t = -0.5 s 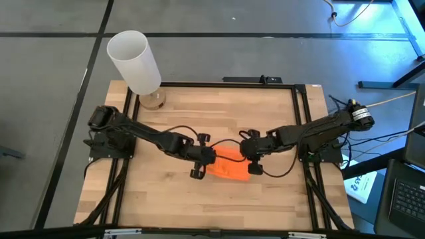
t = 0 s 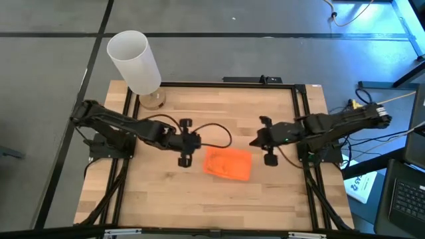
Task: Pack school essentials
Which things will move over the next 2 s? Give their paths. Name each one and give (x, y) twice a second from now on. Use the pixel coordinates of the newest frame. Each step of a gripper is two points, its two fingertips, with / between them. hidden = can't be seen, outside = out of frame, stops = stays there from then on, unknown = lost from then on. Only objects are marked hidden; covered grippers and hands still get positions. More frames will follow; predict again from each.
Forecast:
robot's left gripper: (199, 144)/(199, 144) (178, 135)/(178, 135) (167, 132)/(167, 132) (160, 129)/(160, 129) (165, 133)/(165, 133)
robot's right gripper: (249, 145)/(249, 145) (261, 142)/(261, 142) (272, 139)/(272, 139) (274, 137)/(273, 137) (268, 141)/(268, 141)

